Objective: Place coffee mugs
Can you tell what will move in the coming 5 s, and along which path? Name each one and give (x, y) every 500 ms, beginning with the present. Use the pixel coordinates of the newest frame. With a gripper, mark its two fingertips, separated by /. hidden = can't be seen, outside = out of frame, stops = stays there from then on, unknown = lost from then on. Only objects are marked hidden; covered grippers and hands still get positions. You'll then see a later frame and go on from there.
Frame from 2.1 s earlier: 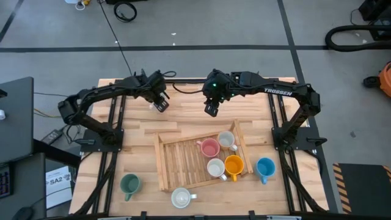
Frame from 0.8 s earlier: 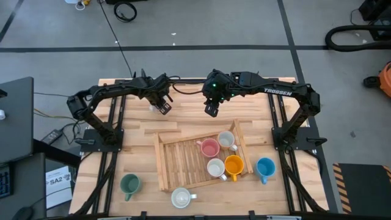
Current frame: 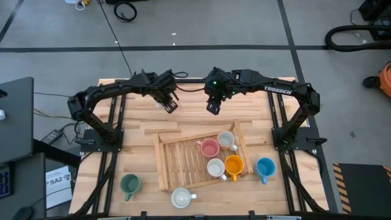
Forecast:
pale yellow mug with white handle: (164, 96) (174, 111) (176, 126) (179, 139) (184, 143) (188, 145) stops
robot's left gripper: (170, 102)/(170, 102) (180, 116)/(181, 116) (182, 135)/(182, 135) (185, 145)/(186, 145) (191, 149)/(192, 149) (194, 150)/(195, 151) (195, 148)/(195, 149) (195, 148)/(195, 149) (196, 148)/(196, 149) (196, 148)/(197, 151) (196, 146)/(198, 153)
robot's right gripper: (208, 102)/(210, 97) (212, 96)/(215, 91) stops

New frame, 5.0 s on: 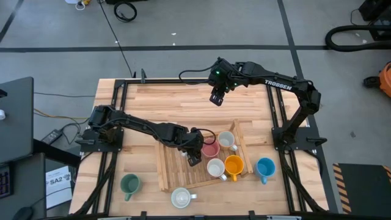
robot's left gripper: (196, 146)/(198, 153) (196, 148)/(198, 154) (196, 146)/(199, 152) (196, 150)/(198, 156) (199, 156)/(201, 162) (196, 171)/(199, 179) (185, 176)/(187, 184) (186, 181)/(186, 190) (186, 182)/(186, 191) (185, 185)/(185, 193) (185, 187)/(185, 191)

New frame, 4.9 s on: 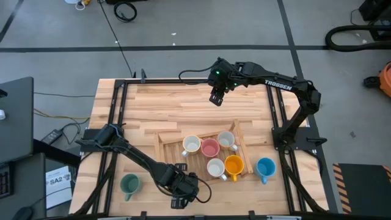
white mug: (181, 197) (181, 197) (182, 193) (183, 188) (181, 168) (178, 146) (174, 139) (170, 139) (171, 143) (173, 146) (173, 146)
robot's left gripper: (185, 186)/(185, 191) (186, 189)/(186, 189) (186, 189)/(186, 190) (184, 181)/(185, 182) (178, 160)/(178, 161) (178, 138)/(179, 139) (175, 130)/(175, 131) (165, 130)/(165, 131) (171, 138)/(171, 139) stops
robot's right gripper: (211, 94)/(214, 89) (211, 94)/(213, 89) (211, 94)/(213, 89) (213, 91)/(215, 86) (217, 84)/(220, 80) stops

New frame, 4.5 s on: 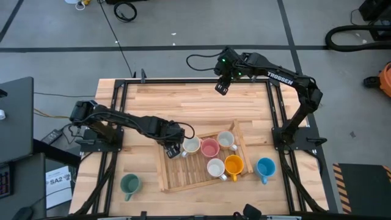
robot's left gripper: (171, 142)/(172, 143) (171, 140)/(172, 141) (171, 139)/(172, 141) (170, 136)/(174, 143) (170, 137)/(174, 143) (173, 130)/(177, 138) (165, 128)/(167, 137) (149, 145)/(150, 155) (137, 159)/(139, 169) (128, 165)/(129, 174) (132, 168)/(133, 177)
robot's right gripper: (218, 84)/(221, 79) (218, 84)/(221, 79) (218, 84)/(221, 79) (218, 84)/(221, 79) (218, 84)/(221, 79) (218, 85)/(221, 80) (211, 97)/(214, 92) (206, 113)/(208, 107) (203, 130)/(204, 124) stops

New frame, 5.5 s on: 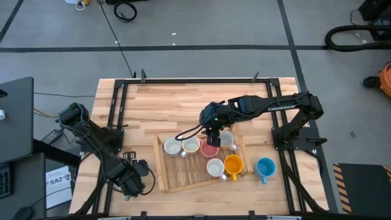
green mug: (130, 185) (130, 185) (132, 186) (132, 192) (143, 192) (162, 188) (180, 185) (180, 177) (179, 171) (176, 172) (174, 173)
robot's left gripper: (135, 170)/(135, 179) (135, 172)/(135, 177) (135, 175)/(135, 176) (135, 179)/(135, 179) (135, 194)/(135, 195) (159, 201)/(158, 201) (181, 170)/(180, 171) (182, 159)/(182, 160) (178, 160)/(178, 161) (176, 163)/(176, 164) (175, 164)/(174, 165)
robot's right gripper: (202, 133)/(203, 127) (202, 133)/(203, 127) (202, 133)/(203, 127) (205, 134)/(206, 128) (209, 133)/(209, 127) (213, 129)/(213, 123) (215, 127)/(216, 121) stops

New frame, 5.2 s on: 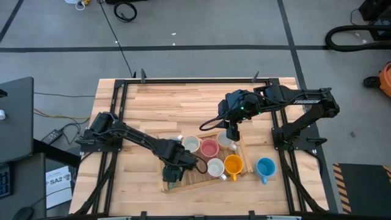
robot's left gripper: (175, 164)/(174, 165) (175, 164)/(175, 166) (176, 162)/(175, 168) (176, 161)/(175, 169) (176, 161)/(175, 169) (177, 161)/(176, 168) (181, 161)/(180, 169) (188, 161)/(187, 169) (183, 159)/(181, 168) (169, 154)/(168, 163) (166, 153)/(165, 162)
robot's right gripper: (216, 127)/(216, 121) (216, 127)/(216, 121) (217, 128)/(217, 121) (237, 124)/(238, 118) (257, 133)/(257, 126) (264, 148)/(264, 142) (264, 160)/(263, 154) (266, 160)/(265, 154) stops

